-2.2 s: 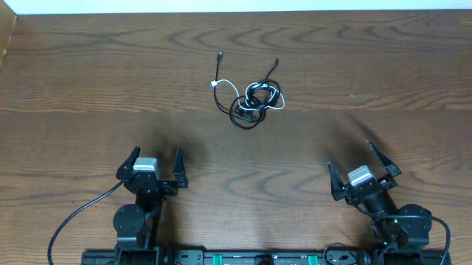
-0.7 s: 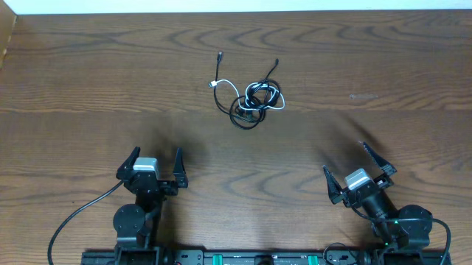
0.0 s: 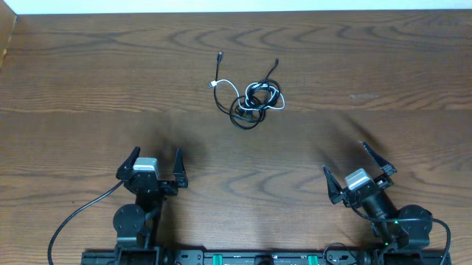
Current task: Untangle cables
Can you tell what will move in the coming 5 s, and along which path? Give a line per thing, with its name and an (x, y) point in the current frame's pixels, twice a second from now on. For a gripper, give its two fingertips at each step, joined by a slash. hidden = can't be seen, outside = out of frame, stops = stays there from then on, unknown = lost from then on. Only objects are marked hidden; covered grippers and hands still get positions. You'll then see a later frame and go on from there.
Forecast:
robot's left gripper: (141, 148)/(180, 150) (141, 148)/(180, 150) (141, 148)/(180, 150) (141, 148)/(180, 150) (141, 148)/(180, 150) (139, 136)/(180, 140) (153, 96)/(191, 100) (172, 104)/(205, 104) stops
robot's right gripper: (326, 167)/(361, 144) (326, 167)/(361, 144) (326, 167)/(361, 144) (324, 168)/(359, 144) (328, 159)/(367, 138) (328, 120)/(366, 99) (307, 82)/(329, 53) (310, 44)/(324, 32) (317, 32)/(318, 30) (315, 35)/(318, 30) (314, 36)/(320, 27)

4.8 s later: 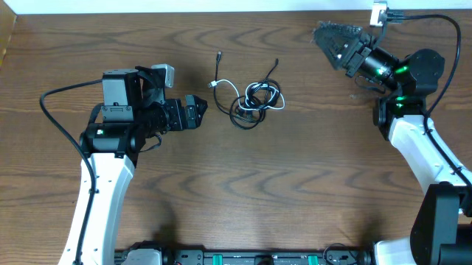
black cable: (249, 100) (249, 100) (249, 100) (249, 100) (249, 100) (249, 100) (249, 100) (246, 101) (245, 103) (250, 101) (270, 99)
white cable: (252, 95) (252, 95) (252, 95) (252, 95) (252, 95) (252, 95) (252, 95) (249, 96) (246, 97) (247, 94) (260, 87)
robot's left gripper: (173, 104)/(206, 104) (187, 103)/(192, 102) (197, 91)/(202, 91) (175, 87)/(207, 89) (153, 89)/(189, 86) (152, 92)/(187, 88) (152, 92)/(187, 88) (152, 93)/(187, 89) (152, 93)/(188, 89) (158, 92)/(193, 89) (193, 75)/(222, 77)
robot's right gripper: (315, 34)/(320, 27) (313, 36)/(320, 27) (309, 43)/(316, 35) (282, 60)/(299, 58) (278, 52)/(296, 54) (265, 84)/(274, 86) (268, 93)/(276, 96) (269, 102)/(273, 104) (270, 103)/(272, 103) (263, 88)/(263, 88) (268, 68)/(268, 68)

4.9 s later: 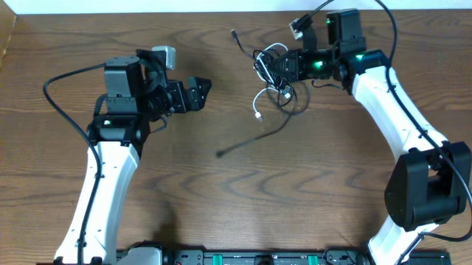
black cable: (275, 91) (255, 121) (254, 124) (254, 124) (254, 124) (251, 131) (254, 117) (253, 118) (254, 119) (257, 117) (260, 114)
white cable: (268, 77) (236, 116) (238, 116) (239, 117) (240, 117) (240, 121) (245, 105) (244, 104) (245, 105) (247, 102) (247, 98)
robot's left gripper: (181, 81)/(211, 82) (220, 68)/(244, 70) (206, 104)/(230, 99) (209, 110)/(232, 107) (216, 111)/(228, 110) (224, 107)/(225, 106) (233, 84)/(235, 84) (230, 89)/(232, 89) (234, 87)/(235, 87) (235, 86)/(237, 86) (228, 91)/(235, 91)
robot's right gripper: (269, 67)/(269, 67) (265, 70)/(265, 70) (274, 77)/(281, 78) (279, 79)/(288, 79) (281, 81)/(290, 81) (282, 82)/(291, 82) (268, 79)/(274, 77) (261, 78)/(267, 75) (252, 87)/(255, 86) (257, 86)/(257, 86) (264, 78)/(264, 78)

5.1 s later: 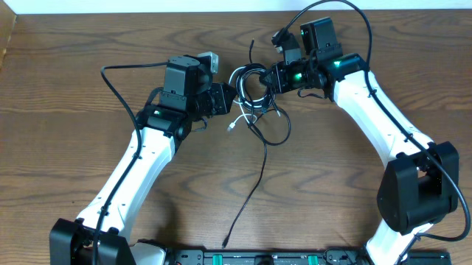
black cable: (260, 113) (257, 113) (263, 110) (276, 111) (246, 124) (231, 125) (241, 123) (252, 121) (266, 118) (284, 115) (288, 115)
white cable: (247, 98) (244, 99) (243, 82) (255, 89) (224, 106) (214, 101) (223, 95) (233, 89) (245, 87) (260, 91) (263, 99)
robot's left gripper: (228, 91)/(236, 90) (226, 86)/(227, 86) (202, 70)/(204, 70) (174, 68)/(175, 67) (174, 78)/(176, 78) (207, 38)/(208, 38) outside (228, 5)/(229, 5) (228, 9)/(229, 9) (204, 58)/(205, 58) (200, 83)/(218, 80)
robot's right gripper: (262, 79)/(262, 79) (260, 80)/(260, 80) (274, 75)/(274, 75) (304, 71)/(304, 71) (297, 70)/(305, 69) (294, 71)/(303, 70) (267, 76)/(277, 72) (258, 79)/(274, 74) (251, 87)/(256, 87) (273, 80)/(273, 80) (277, 82)/(277, 82)

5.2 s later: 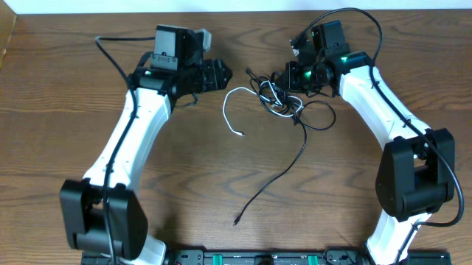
black cable: (288, 116) (289, 116) (291, 117) (291, 117) (290, 116) (289, 116) (276, 108) (245, 96) (246, 99) stops
white cable: (263, 102) (266, 103) (269, 104) (272, 104) (277, 102) (280, 99) (261, 93) (229, 80) stops
robot's left gripper: (217, 73)/(233, 71) (253, 80)/(266, 79) (261, 92)/(272, 91) (264, 100)/(273, 99) (265, 92)/(279, 90) (272, 95)/(273, 94) (238, 84)/(239, 84) (226, 64)/(227, 64) stops
robot's right gripper: (277, 83)/(277, 83) (277, 83)/(277, 83) (277, 83)/(277, 83) (276, 83)/(276, 83) (276, 82)/(276, 82) (277, 83)/(277, 83) (312, 72)/(312, 72) (316, 60)/(322, 62) (264, 65)/(280, 62) (255, 65)/(274, 63) (257, 60)/(271, 58)

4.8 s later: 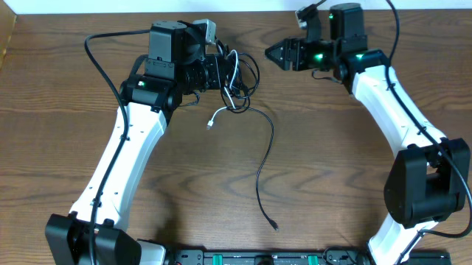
black cable: (243, 99) (243, 100) (258, 93) (248, 74) (249, 89) (254, 114) (249, 118) (245, 120) (242, 120) (241, 117) (240, 112)
white cable: (228, 82) (229, 82) (243, 73) (223, 55) (225, 65) (236, 86) (235, 89) (233, 92) (231, 95) (230, 92) (229, 87)
robot's left gripper: (229, 64)/(230, 64) (231, 64)/(232, 64) (222, 48)/(223, 48) (183, 17)/(185, 17) (180, 32)/(181, 32) (224, 52)/(225, 52) (230, 54)/(231, 54) (231, 55)/(232, 54) (225, 58)/(226, 58) (224, 58)/(225, 58) (219, 61)/(220, 60)
robot's right gripper: (266, 53)/(281, 51) (247, 70)/(251, 69) (283, 76)/(283, 76) (304, 78)/(304, 78) (317, 77)/(317, 77) (294, 70)/(310, 67) (245, 75)/(256, 66) (234, 82)/(245, 72) (248, 74)/(257, 67) (233, 91)/(239, 83) (232, 88)/(232, 88)

